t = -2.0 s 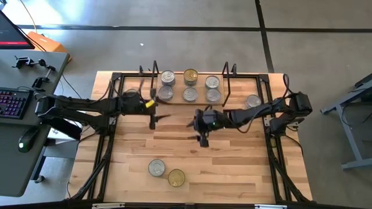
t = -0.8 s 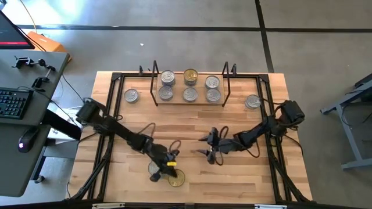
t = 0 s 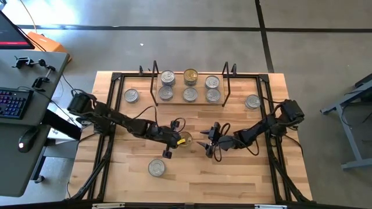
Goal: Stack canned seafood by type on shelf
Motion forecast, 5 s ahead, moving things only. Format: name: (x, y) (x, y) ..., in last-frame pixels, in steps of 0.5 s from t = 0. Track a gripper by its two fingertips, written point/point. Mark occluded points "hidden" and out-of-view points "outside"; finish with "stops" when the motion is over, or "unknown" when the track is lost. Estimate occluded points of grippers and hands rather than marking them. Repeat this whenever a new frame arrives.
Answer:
gold-lidded can: (185, 139) (184, 136) (185, 137) (190, 140) (192, 142) (193, 139) (193, 120) (190, 93) stops
robot's left gripper: (185, 142)/(185, 142) (186, 143)/(184, 148) (186, 146)/(185, 146) (191, 146)/(191, 146) (192, 146)/(192, 146) (191, 145)/(191, 145) (168, 125)/(169, 127) (165, 130)/(165, 132) stops
robot's right gripper: (197, 142)/(200, 133) (197, 139)/(200, 130) (193, 153)/(192, 142) (198, 149)/(194, 140) (196, 147)/(194, 138) (196, 145)/(195, 141) (191, 117)/(191, 113) (192, 93)/(193, 89) (190, 92)/(190, 88) (191, 94)/(191, 89) (192, 96)/(191, 88)

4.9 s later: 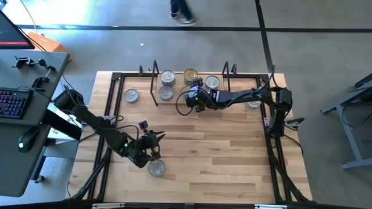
silver can with teal label: (156, 168) (156, 168) (156, 168) (156, 168) (156, 168) (159, 166) (173, 160) (187, 153) (187, 152) (186, 149) (191, 146)
robot's left gripper: (165, 132)/(165, 134) (165, 132)/(165, 134) (165, 132)/(165, 134) (164, 132)/(165, 134) (171, 135)/(171, 137) (157, 164)/(157, 164) (169, 158)/(169, 158) (185, 151)/(185, 151) (182, 155)/(179, 160) (184, 155)/(183, 156) (190, 150)/(190, 150)
robot's right gripper: (192, 95)/(191, 88) (195, 99)/(193, 90) (195, 101)/(193, 92) (197, 117)/(198, 107) (196, 141)/(198, 132) (193, 143)/(195, 133) (193, 143)/(195, 133) (193, 146)/(195, 136) (192, 141)/(195, 132) (200, 156)/(198, 145) (199, 154)/(196, 146)

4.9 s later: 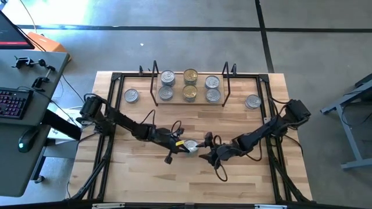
silver can with teal label: (190, 147) (194, 143) (197, 145) (203, 110) (209, 82) (212, 80) stops
robot's left gripper: (190, 151)/(190, 151) (192, 148)/(192, 148) (191, 142)/(190, 144) (186, 132)/(186, 135) (189, 138)/(189, 142) (189, 138)/(189, 142) (189, 139)/(189, 142) (189, 139)/(189, 143) (189, 142)/(189, 146) (187, 139)/(187, 143) (159, 125)/(160, 128)
robot's right gripper: (199, 156)/(196, 147) (196, 151)/(194, 143) (198, 149)/(197, 145) (206, 112)/(207, 107) (207, 84)/(208, 80) (211, 84)/(212, 80) (210, 87)/(212, 80) (208, 88)/(209, 81) (200, 122)/(201, 115) (196, 140)/(198, 133) (194, 142)/(196, 135)

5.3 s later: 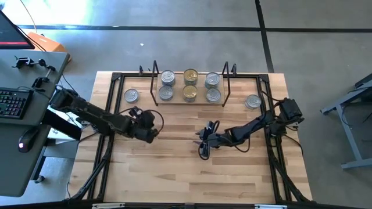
silver pull-tab can: (253, 102) (253, 102) (253, 102) (253, 102) hidden hidden (188, 135) (187, 134) (186, 134) (184, 132) (182, 130)
robot's left gripper: (152, 116)/(154, 118) (155, 121)/(158, 124) (167, 126)/(169, 130) (167, 126)/(169, 130) (168, 126)/(169, 130) (168, 128)/(170, 132) (170, 128)/(171, 132) (171, 131)/(172, 136) (178, 147)/(177, 150) (179, 137)/(179, 138) (173, 127)/(173, 128)
robot's right gripper: (194, 141)/(196, 134) (213, 140)/(215, 134) (245, 111)/(250, 107) (253, 102)/(253, 101) (250, 109)/(250, 109) (237, 134)/(237, 134) (197, 141)/(197, 141) (180, 135)/(180, 135) (197, 126)/(197, 126) (194, 132)/(194, 132) (186, 137)/(186, 137)

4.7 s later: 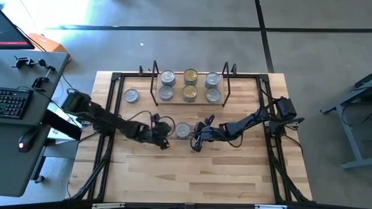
silver pull-tab can: (183, 131) (181, 130) (180, 129) (180, 128) (180, 128) (181, 128) (176, 129) (172, 116) (168, 95) (167, 93) (166, 91)
robot's left gripper: (172, 129)/(172, 129) (177, 138)/(177, 139) (177, 137)/(177, 137) (165, 124)/(165, 124) (185, 134)/(185, 137) (184, 132)/(184, 134) (180, 138)/(180, 138) (175, 129)/(175, 129) (174, 101)/(174, 101) (169, 94)/(169, 94) (168, 91)/(169, 94)
robot's right gripper: (190, 134)/(190, 134) (189, 129)/(189, 129) (188, 130)/(188, 130) (186, 143)/(186, 143) (187, 147)/(187, 147) stops

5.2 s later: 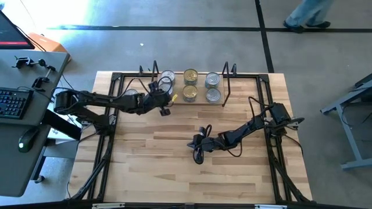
silver pull-tab can: (131, 96) (131, 96) (131, 96) hidden hidden hidden hidden (181, 139) (187, 138) (193, 137) (194, 134)
robot's left gripper: (168, 91)/(170, 94) (159, 112)/(160, 115) (134, 107)/(135, 108) (132, 93)/(132, 93) (132, 94)/(132, 94) (135, 105)/(135, 105) (140, 124)/(140, 124) (180, 140)/(180, 140) (201, 138)/(201, 138) (188, 134)/(188, 134) (193, 138)/(193, 138)
robot's right gripper: (188, 145)/(188, 145) (188, 145)/(188, 145) (188, 144)/(188, 144) (187, 143)/(187, 143) (187, 144)/(187, 144) (187, 144)/(187, 144) (188, 149)/(188, 149) (205, 139)/(205, 139) (202, 141)/(202, 140) (198, 144)/(199, 139) (201, 143)/(202, 138)

